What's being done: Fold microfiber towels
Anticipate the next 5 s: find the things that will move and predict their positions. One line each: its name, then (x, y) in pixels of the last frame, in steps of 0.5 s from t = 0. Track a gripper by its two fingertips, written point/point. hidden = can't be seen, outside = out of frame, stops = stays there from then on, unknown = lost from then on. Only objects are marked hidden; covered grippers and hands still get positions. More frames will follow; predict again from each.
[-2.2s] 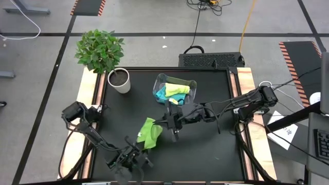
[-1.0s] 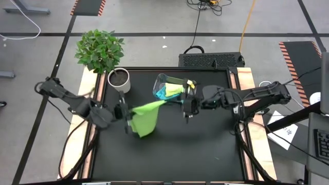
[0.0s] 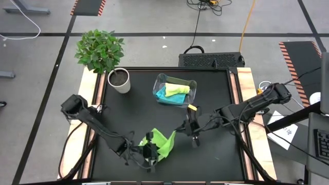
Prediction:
green microfiber towel: (157, 145) (156, 146) (155, 147) (156, 147) (153, 145) (152, 144) (152, 143) (152, 139) stops
left gripper: (158, 148)/(159, 155) (155, 151)/(157, 157) (148, 151)/(150, 157) (152, 145)/(153, 146) (149, 148)/(150, 149) (148, 144)/(148, 145) (147, 141)/(148, 142) (148, 136)/(148, 137) (148, 135)/(149, 136) (145, 131)/(147, 135) (140, 124)/(143, 133)
right gripper: (175, 130)/(175, 131) (174, 130)/(174, 131) (170, 121)/(171, 122) (170, 121)/(170, 122) (171, 122)/(172, 124) (173, 132)/(175, 134) (171, 139)/(173, 142) (166, 142)/(169, 145) stops

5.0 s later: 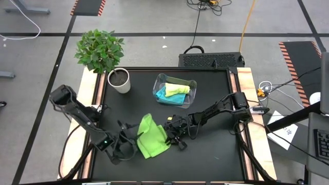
green microfiber towel: (152, 137) (153, 137) (154, 137) (154, 137) (150, 134) (141, 127) (141, 127) (147, 132) (145, 138) (143, 142) (143, 142)
left gripper: (140, 124)/(143, 133) (144, 132)/(146, 141) (147, 140)/(149, 148) (151, 144)/(153, 152) (150, 143)/(152, 151) (142, 137)/(144, 144) (148, 125)/(153, 132) (155, 132)/(155, 135) (154, 141)/(154, 148) (149, 146)/(150, 155) (142, 145)/(144, 153)
right gripper: (164, 142)/(167, 145) (166, 141)/(168, 144) (167, 141)/(169, 144) (167, 139)/(169, 143) (168, 136)/(170, 145) (169, 132)/(170, 150) (168, 131)/(170, 149) (169, 131)/(170, 149) (169, 129)/(170, 148) (168, 129)/(169, 149) (167, 143)/(168, 151)

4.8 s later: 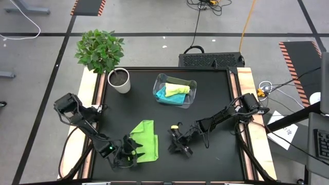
left gripper: (143, 145)/(145, 153) (137, 146)/(140, 154) (133, 141)/(136, 150) (133, 127)/(136, 136) (126, 118)/(128, 130) (121, 112)/(122, 125) (126, 115)/(126, 125) (131, 119)/(131, 124) (128, 117)/(128, 123) (126, 115)/(125, 121) (124, 114)/(123, 120)
right gripper: (168, 131)/(168, 150) (165, 148)/(167, 151) (162, 145)/(165, 148) (162, 142)/(165, 145) (165, 141)/(168, 144) (168, 138)/(172, 141) (175, 129)/(179, 132) (182, 119)/(186, 123) (191, 116)/(193, 119) (200, 113)/(201, 116) (205, 111)/(205, 113)

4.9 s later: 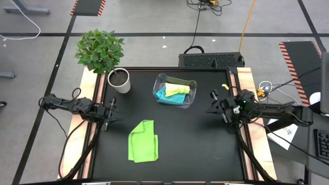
left gripper: (123, 114)/(123, 120) (125, 115)/(125, 120) (127, 118)/(126, 123) (131, 127)/(128, 132) (134, 135)/(132, 139) (136, 139)/(134, 143) (139, 139)/(138, 143) (144, 138)/(143, 142) (144, 134)/(144, 138) stops
right gripper: (207, 110)/(207, 113) (199, 115)/(199, 117) (190, 119)/(191, 121) (174, 126)/(176, 128) (167, 131)/(169, 133) (160, 131)/(163, 134) (159, 134)/(161, 138) (157, 137)/(159, 141) (156, 136)/(158, 141) (157, 141)/(158, 146) (155, 145)/(156, 149)

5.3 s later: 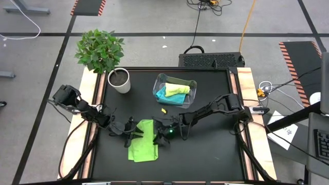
left gripper: (144, 133)/(143, 137) (143, 134)/(142, 138) (143, 133)/(143, 137) (143, 132)/(142, 136) (142, 131)/(142, 136) (142, 131)/(141, 136) (141, 132)/(141, 136) (142, 132)/(141, 136) (141, 131)/(141, 135) (138, 128)/(138, 133) (135, 130)/(135, 134)
right gripper: (153, 141)/(154, 144) (152, 128)/(154, 132) (153, 127)/(155, 130) (152, 126)/(154, 130) (150, 126)/(152, 129) (149, 126)/(152, 129) (149, 124)/(152, 127) (148, 124)/(151, 127) (146, 125)/(149, 127) (146, 128)/(149, 129) (147, 128)/(149, 128)

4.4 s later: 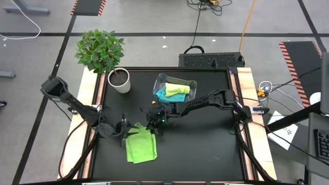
green microfiber towel: (141, 144) (142, 144) (143, 143) (144, 143) (145, 142) (145, 142) (145, 144) (145, 145) (144, 147) (143, 149) (143, 151)
left gripper: (138, 127)/(139, 133) (136, 129)/(136, 134) (133, 131)/(133, 136) (136, 129)/(136, 134) (139, 128)/(140, 132) (139, 128)/(140, 132) (138, 130)/(139, 133) (136, 132)/(137, 134) (135, 136)/(136, 138) (135, 142)/(135, 144) (134, 149)/(135, 151)
right gripper: (146, 128)/(149, 129) (147, 128)/(149, 128) (147, 127)/(149, 127) (146, 125)/(148, 126) (144, 123)/(146, 124) (145, 124)/(146, 127) (146, 128)/(148, 133) (147, 132)/(149, 139) (148, 134)/(150, 145) (150, 137)/(150, 150) (151, 139)/(150, 156)

